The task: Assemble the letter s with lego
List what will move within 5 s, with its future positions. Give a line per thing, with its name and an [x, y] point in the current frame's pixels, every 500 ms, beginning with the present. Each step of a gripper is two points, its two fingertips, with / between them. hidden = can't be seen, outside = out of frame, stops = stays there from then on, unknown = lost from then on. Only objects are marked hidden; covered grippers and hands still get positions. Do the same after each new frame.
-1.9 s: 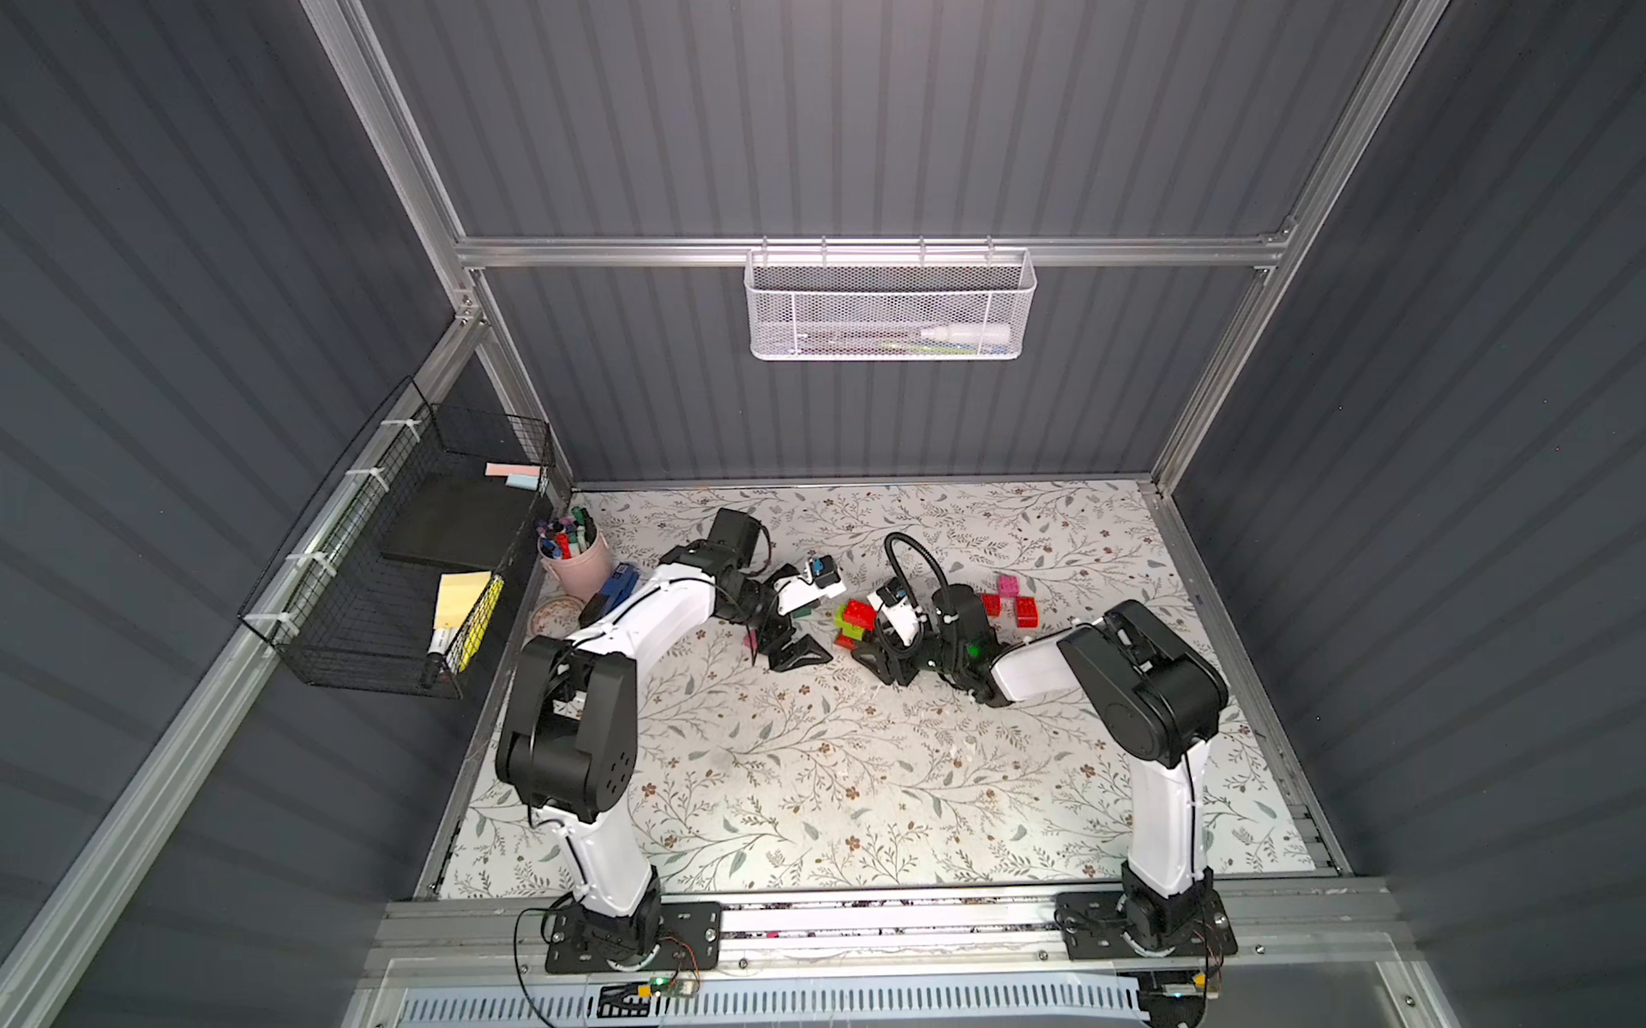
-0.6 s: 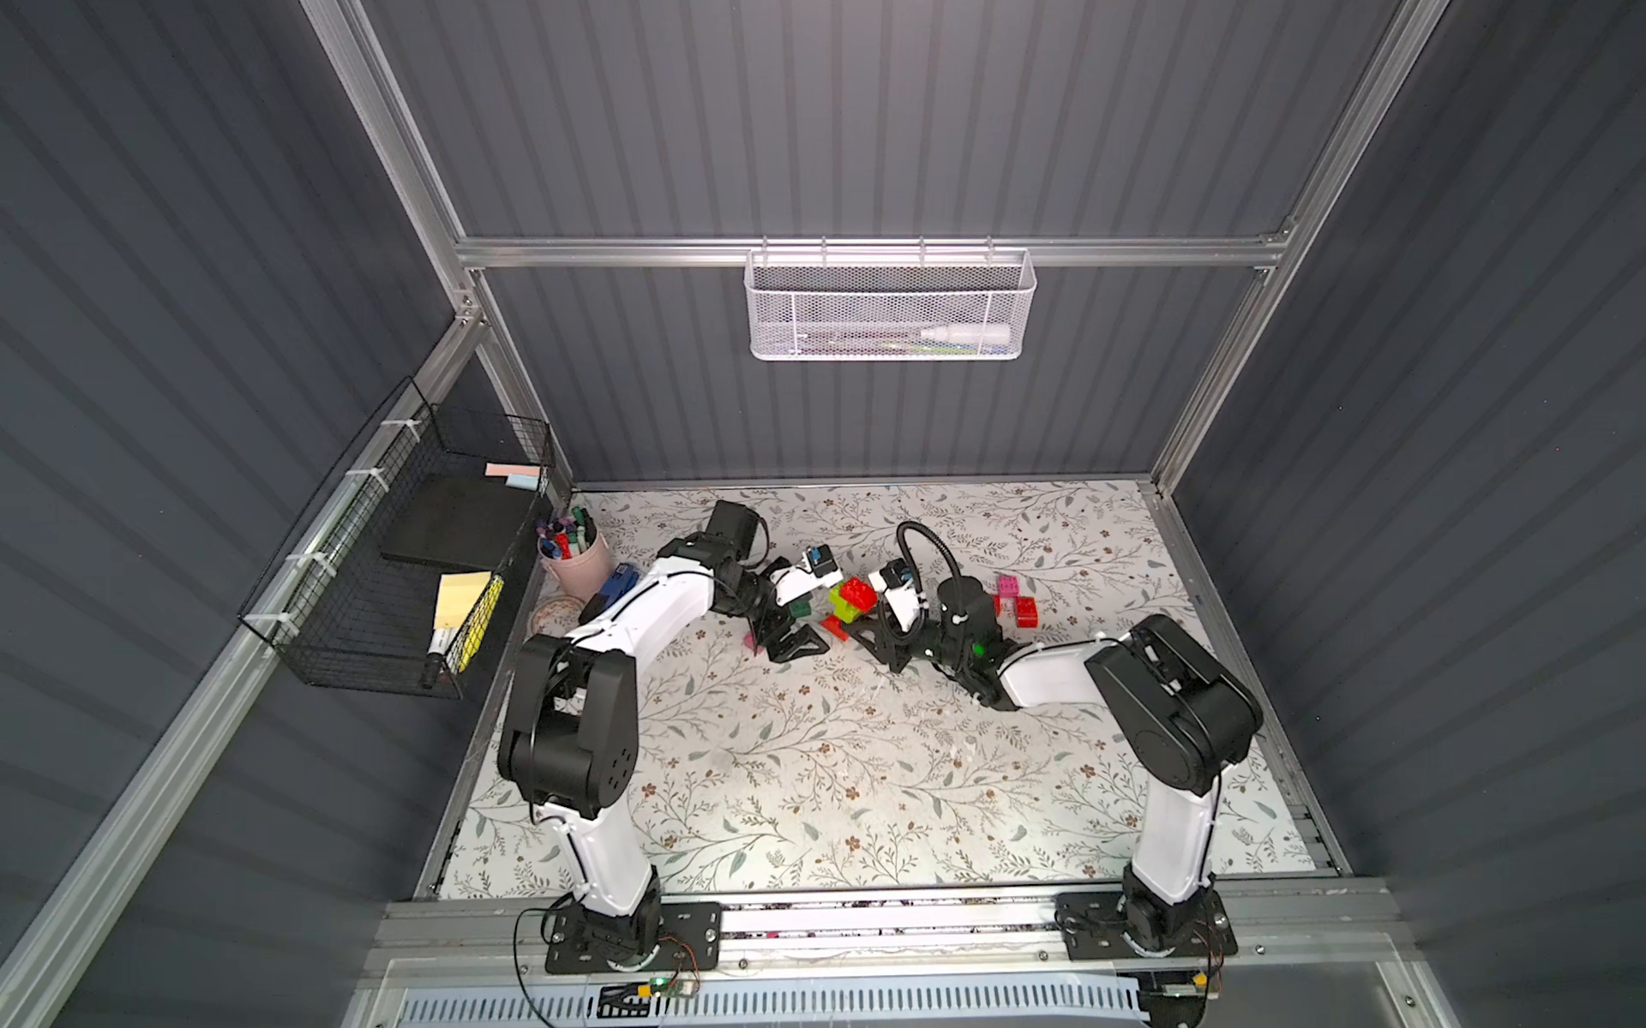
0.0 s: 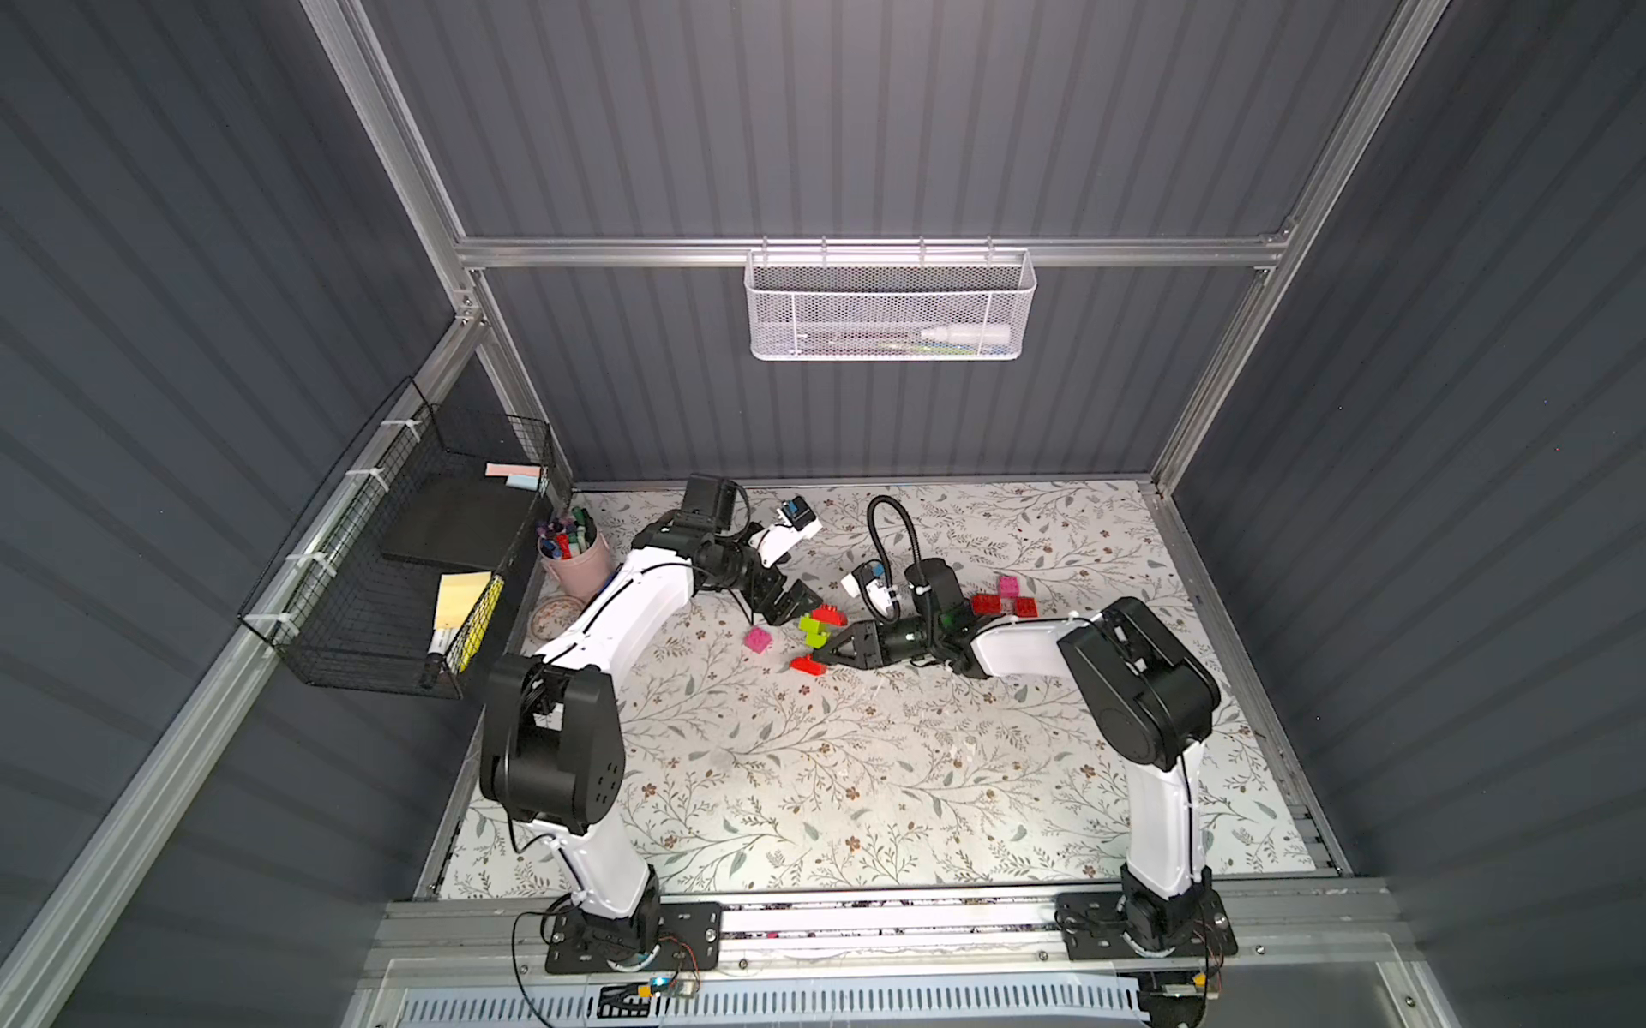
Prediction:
robot's left gripper: [787, 561]/[818, 601] [772, 551]/[806, 588] [772, 547]/[806, 583] [771, 550]/[806, 586] [772, 550]/[806, 585] [771, 548]/[806, 583] [766, 547]/[803, 580] [774, 568]/[817, 596] [793, 614]/[837, 641] stops
robot's right gripper: [821, 656]/[828, 654] [808, 663]/[816, 667] [805, 660]/[813, 668] [804, 649]/[811, 659] [802, 657]/[812, 668] [795, 662]/[817, 669] [803, 663]/[830, 666] [892, 605]/[927, 604] [960, 616]/[997, 600] [972, 615]/[994, 584] [972, 619]/[986, 588]

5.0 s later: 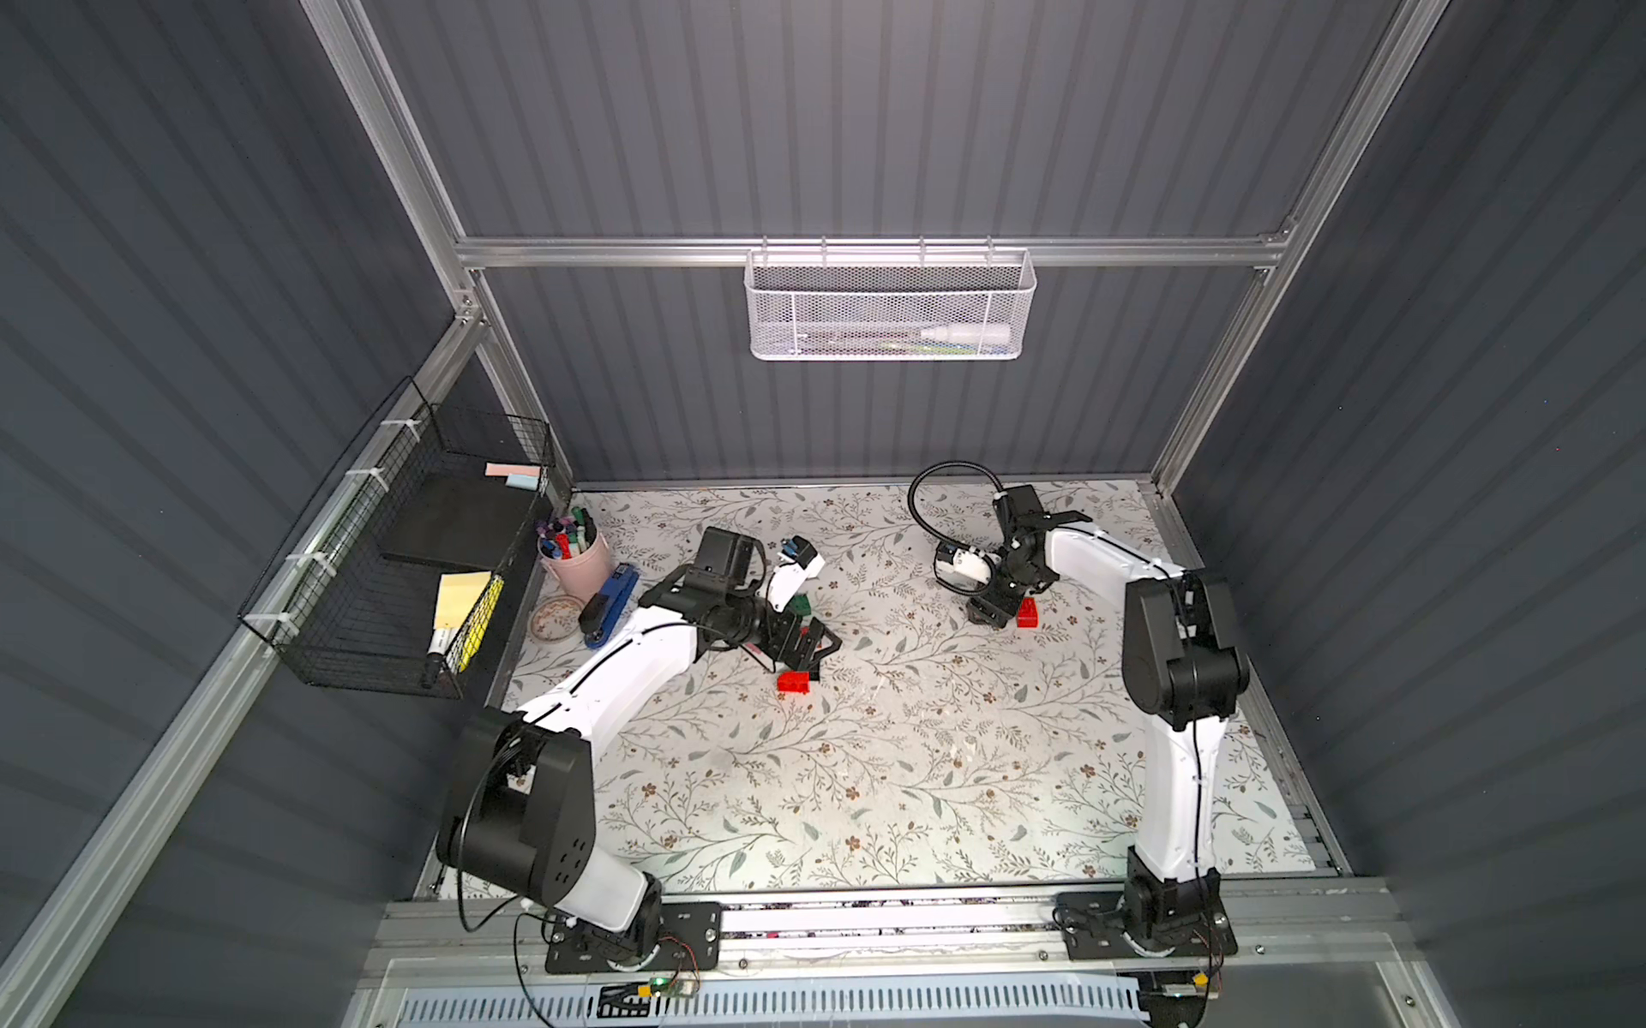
red lego brick: hidden [985, 607] [966, 636] [939, 675] [920, 700] [911, 704] [903, 707] stops
robot's left gripper: [799, 617]/[840, 645] [799, 619]/[840, 647] [799, 620]/[840, 647] [784, 617]/[830, 639] [764, 625]/[813, 644] [753, 623]/[803, 642] [744, 629]/[795, 648] [743, 640]/[794, 660] [729, 648]/[783, 665] [730, 640]/[774, 652] [733, 646]/[763, 657]
robot's right gripper: [972, 619]/[986, 588] [977, 618]/[986, 595] [971, 611]/[979, 598] [935, 663]/[952, 661] [893, 697]/[912, 699] [890, 720]/[897, 703] [906, 719]/[905, 702] [897, 707]/[895, 690] [900, 686]/[899, 647] [924, 675]/[939, 628] [931, 665]/[956, 621]

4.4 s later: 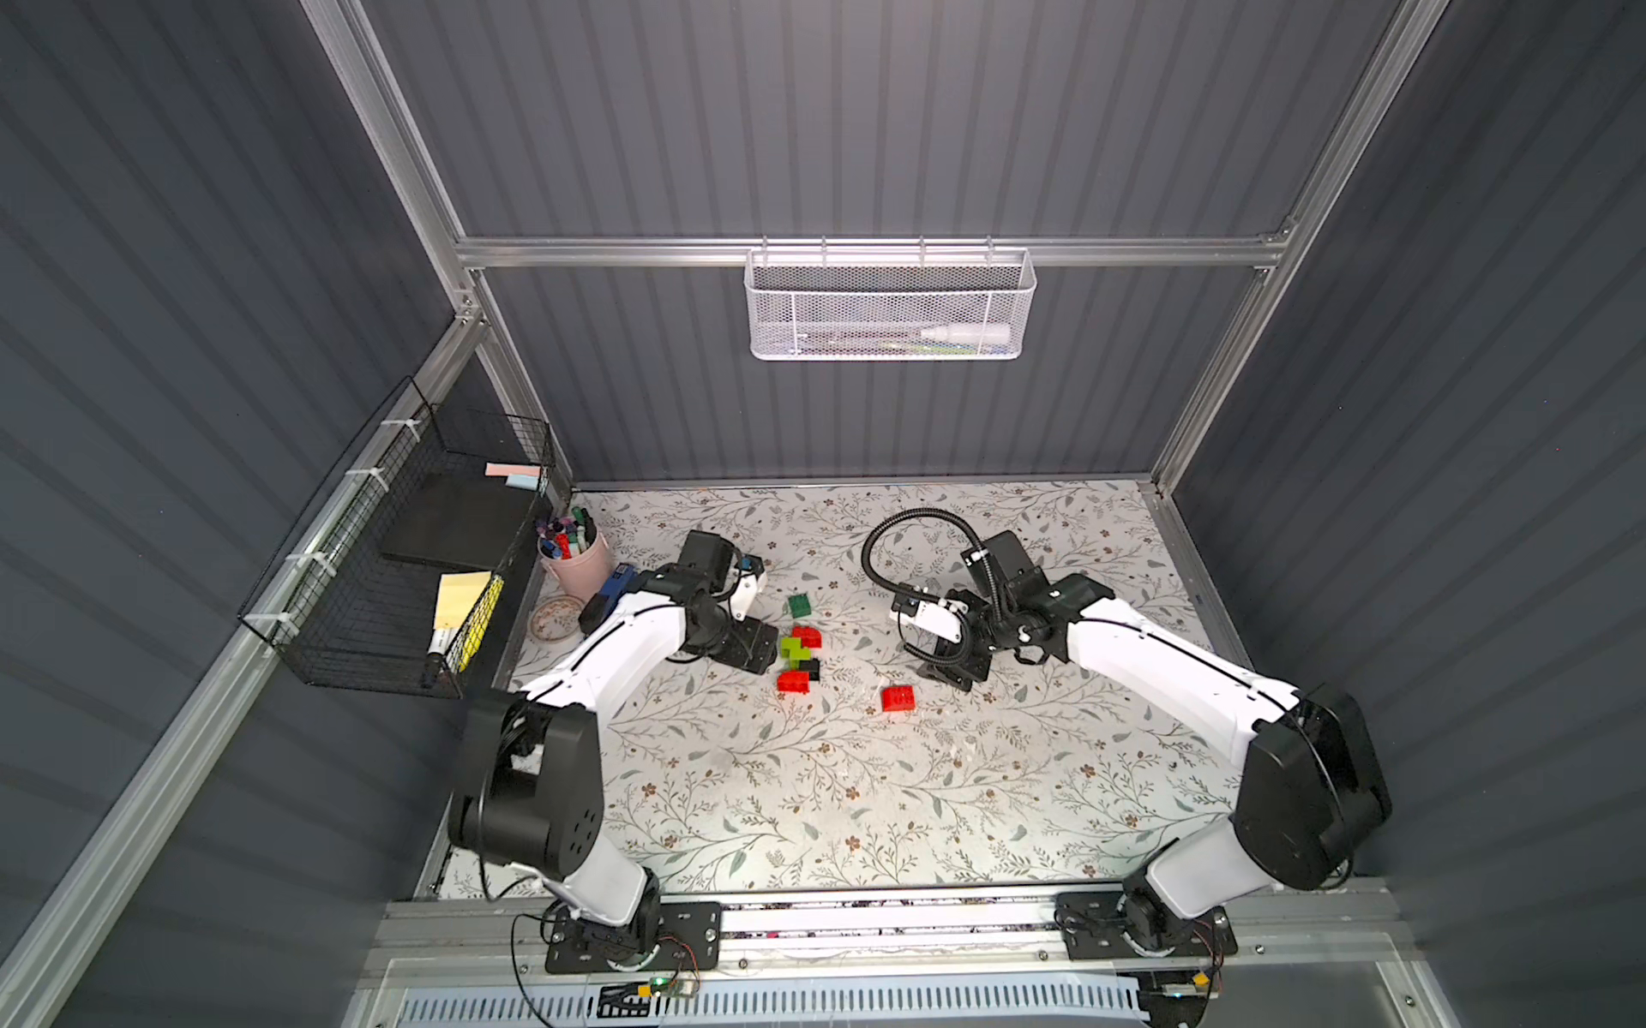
robot's left gripper: [726, 646]/[773, 659] [732, 647]/[765, 658] [741, 627]/[767, 636] [748, 630]/[766, 637] [749, 637]/[766, 643] [753, 632]/[771, 638] [804, 646]/[824, 651] [857, 685]/[879, 687] [894, 689]/[915, 687] stops
robot's right gripper: [920, 672]/[932, 626] [930, 666]/[955, 622] [930, 664]/[956, 620] [931, 664]/[957, 620] [932, 664]/[958, 621] [939, 656]/[970, 618] [948, 646]/[987, 630] [963, 664]/[1001, 663] [976, 685]/[1012, 691] stops

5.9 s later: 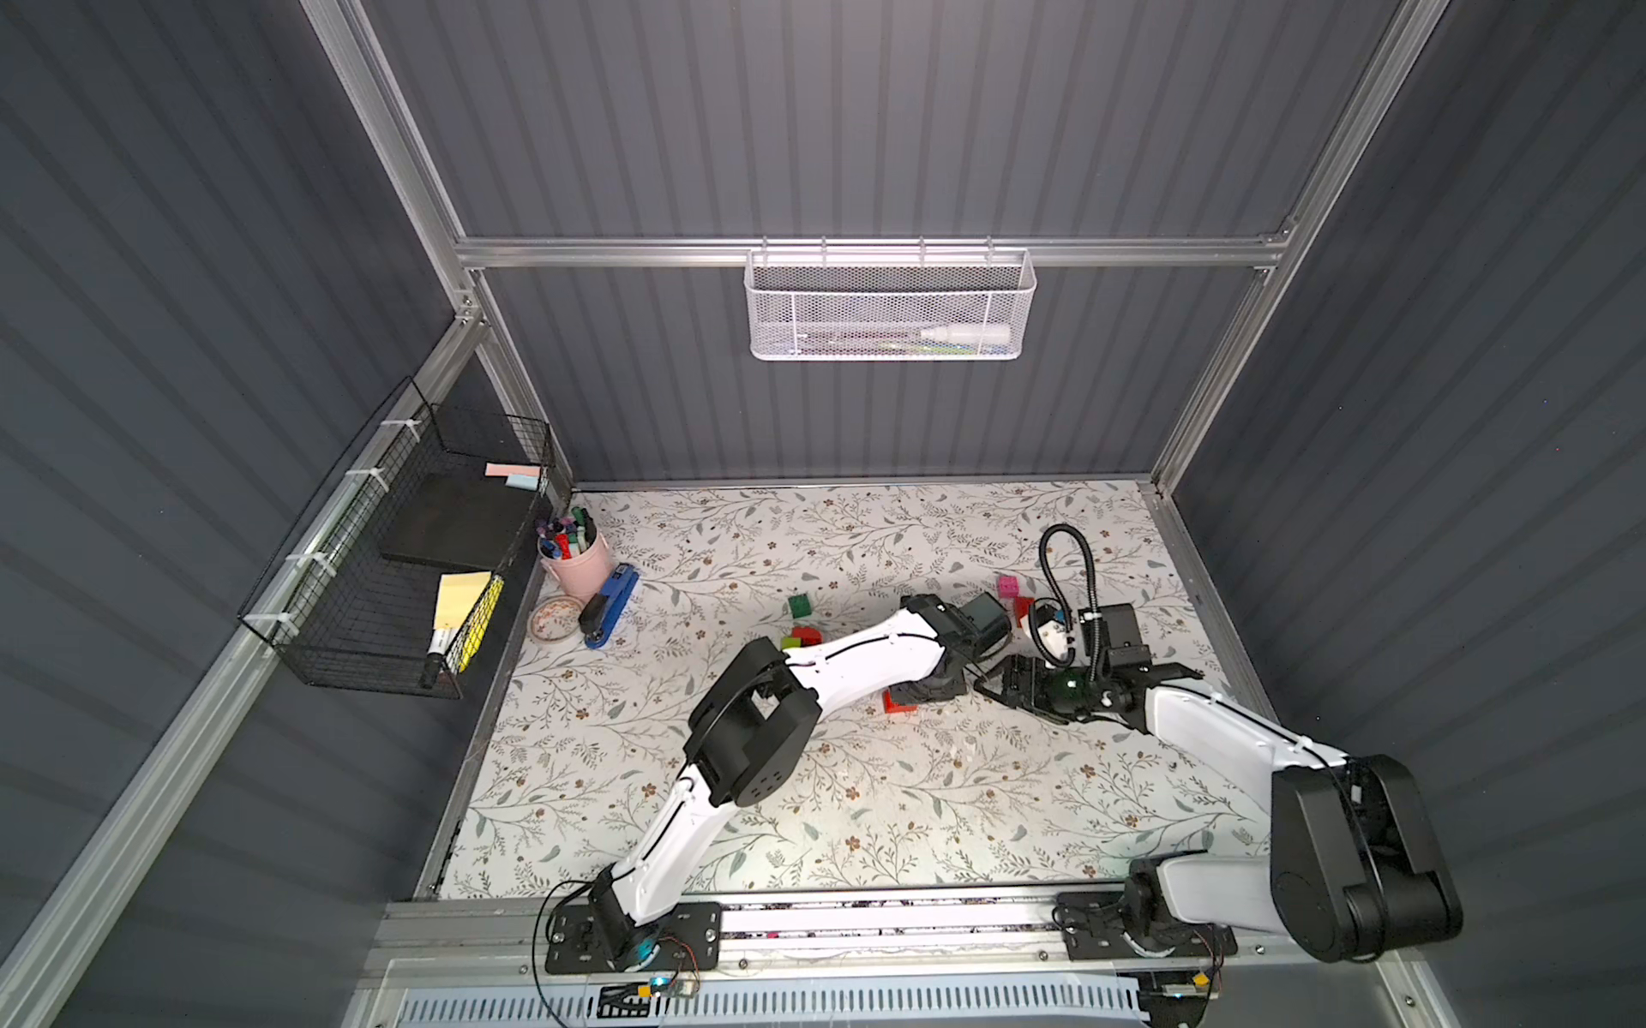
robot's left gripper: [907, 692]/[927, 690] [906, 692]/[926, 690] [901, 693]/[928, 691] [895, 665]/[936, 664] [820, 614]/[862, 610] [790, 608]/[826, 601] [791, 608]/[816, 603] [795, 605]/[812, 602] [811, 605]/[829, 603] [861, 659]/[882, 657] [886, 689]/[907, 687]
robot's right gripper: [977, 685]/[1009, 697] [977, 686]/[1009, 697] [976, 686]/[1007, 698] [976, 688]/[1008, 700] [961, 686]/[991, 694] [952, 675]/[983, 682] [944, 673]/[975, 680] [941, 672]/[973, 680] [943, 671]/[975, 679] [953, 673]/[987, 681] [964, 681]/[997, 692]

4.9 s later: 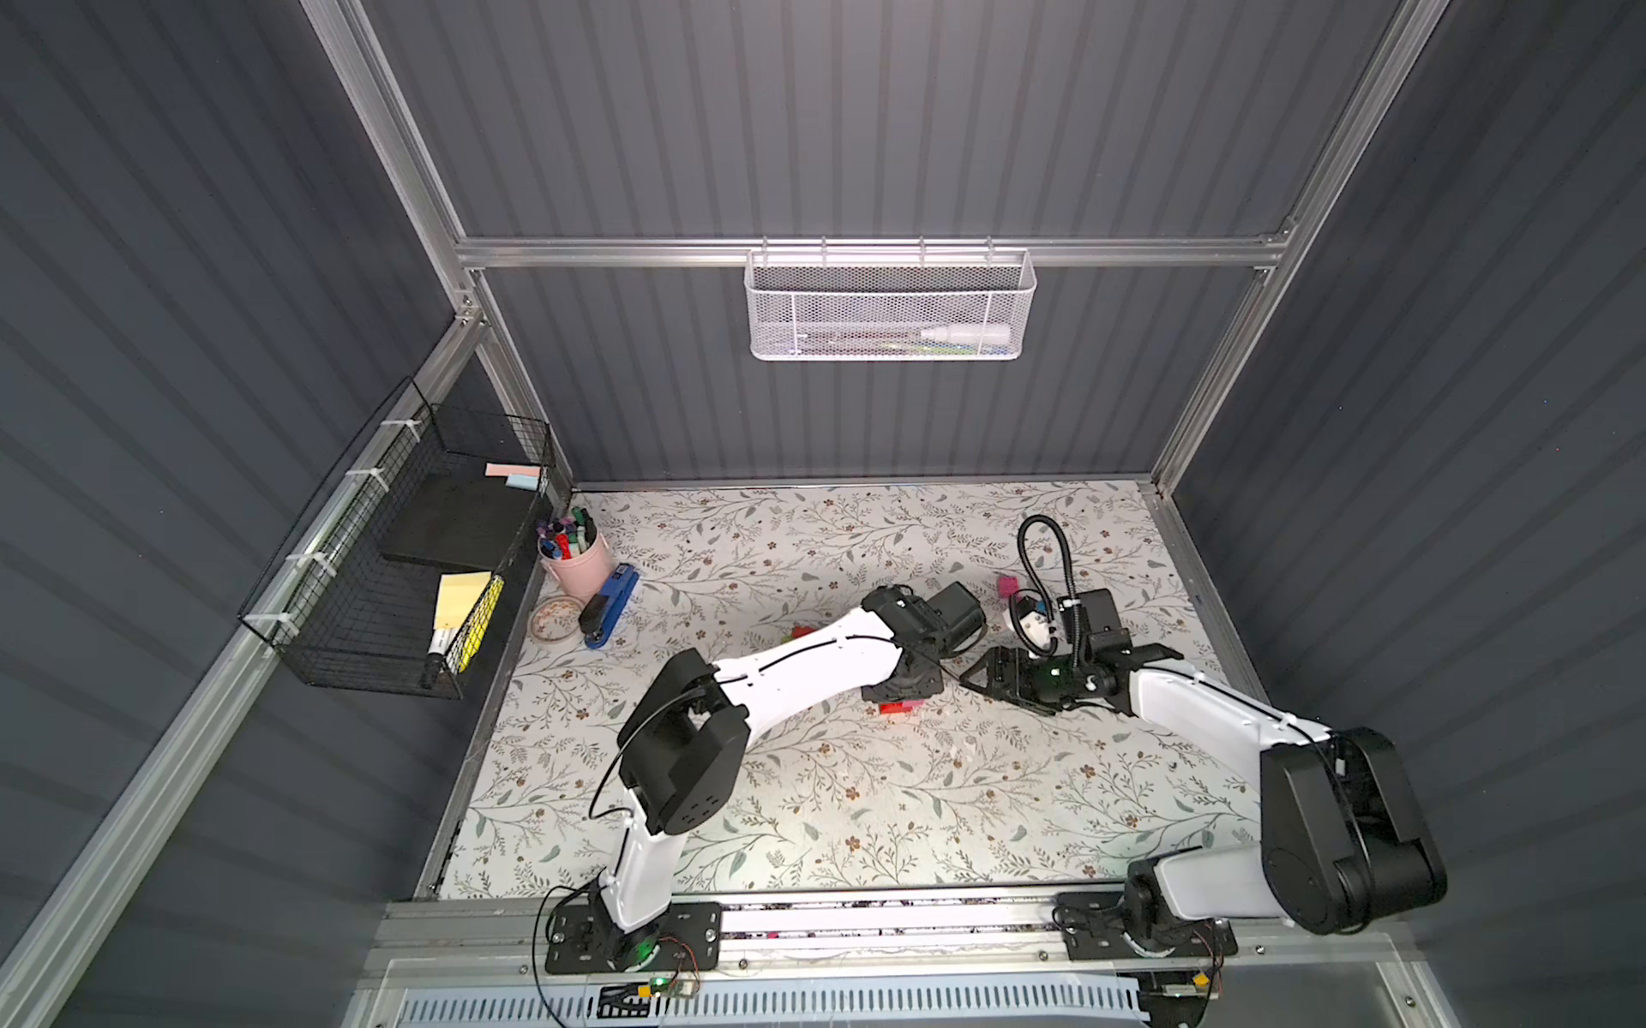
robot's left gripper: [885, 685]/[906, 683] [889, 689]/[909, 687] [894, 689]/[914, 687] [893, 691]/[913, 688] [890, 690]/[911, 687] [890, 689]/[910, 686] [888, 686]/[909, 685] [884, 685]/[916, 684] [857, 643]/[922, 647] [830, 630]/[891, 633] [817, 636]/[875, 635]
robot's right gripper: [962, 680]/[995, 692] [969, 680]/[1000, 693] [970, 680]/[1000, 693] [970, 681]/[1000, 695] [970, 682]/[1000, 695] [969, 682]/[998, 695] [969, 681]/[998, 694] [972, 674]/[1002, 687] [985, 615]/[1024, 622] [996, 591]/[1031, 592] [992, 591]/[1018, 588]

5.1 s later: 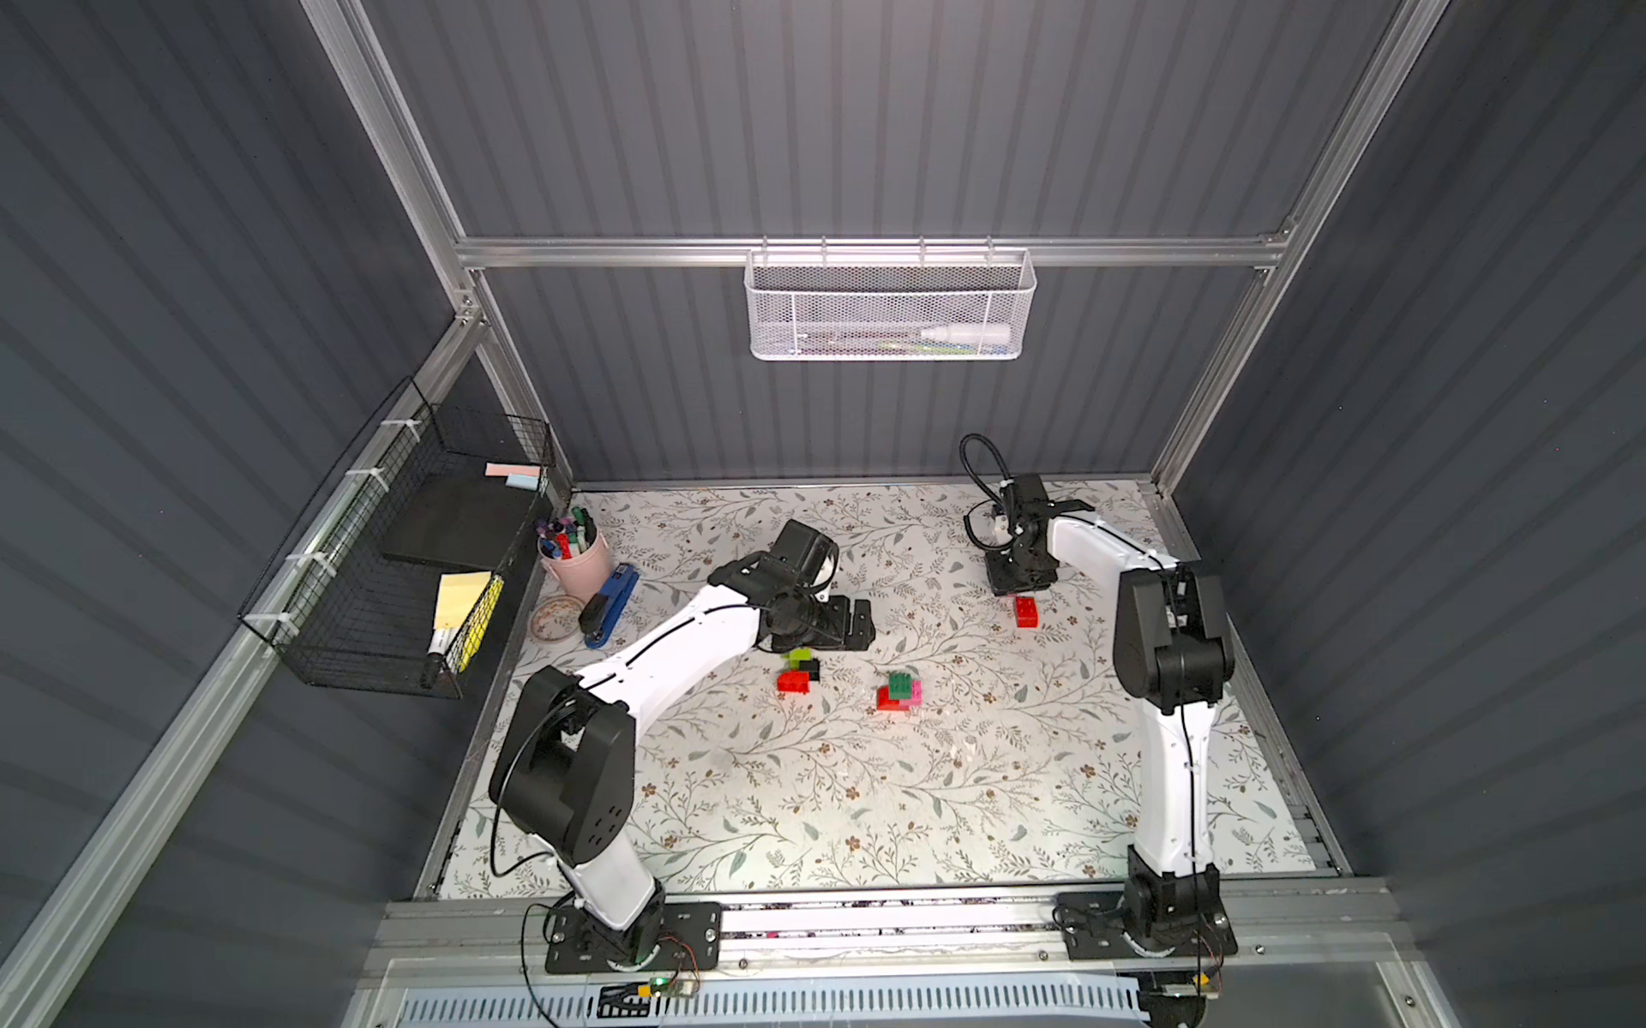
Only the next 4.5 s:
robot's right gripper: [992, 589]/[1015, 585] [972, 596]/[985, 589] [940, 620]/[944, 606] [946, 625]/[948, 606] [952, 619]/[956, 591] [999, 587]/[1027, 565] [1012, 603]/[1046, 600] [1017, 606]/[1037, 605] [1016, 605]/[1033, 604] [988, 595]/[1001, 588]

